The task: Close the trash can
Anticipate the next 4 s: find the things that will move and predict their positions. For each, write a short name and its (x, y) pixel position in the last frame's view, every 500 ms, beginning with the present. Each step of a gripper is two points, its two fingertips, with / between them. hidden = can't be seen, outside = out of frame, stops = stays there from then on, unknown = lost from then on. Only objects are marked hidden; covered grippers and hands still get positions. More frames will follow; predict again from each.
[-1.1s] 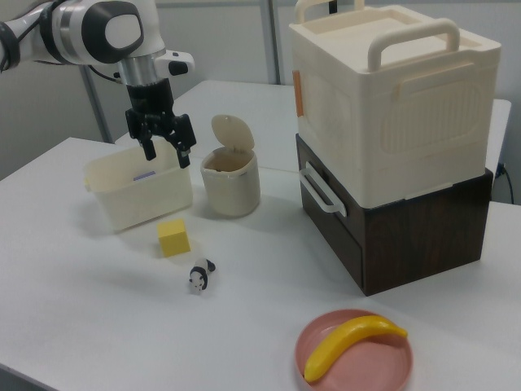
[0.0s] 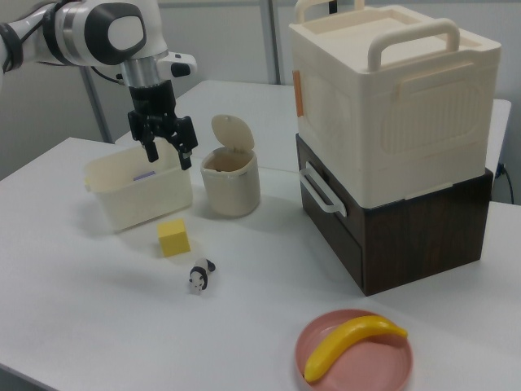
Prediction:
gripper: (187, 168)/(156, 161) (178, 170)/(161, 167) (176, 157)/(176, 157) (211, 131)/(211, 131) (239, 105)/(239, 105) (239, 113)/(239, 113) (235, 136)/(235, 136) (229, 159)/(229, 159) (227, 163)/(227, 163)

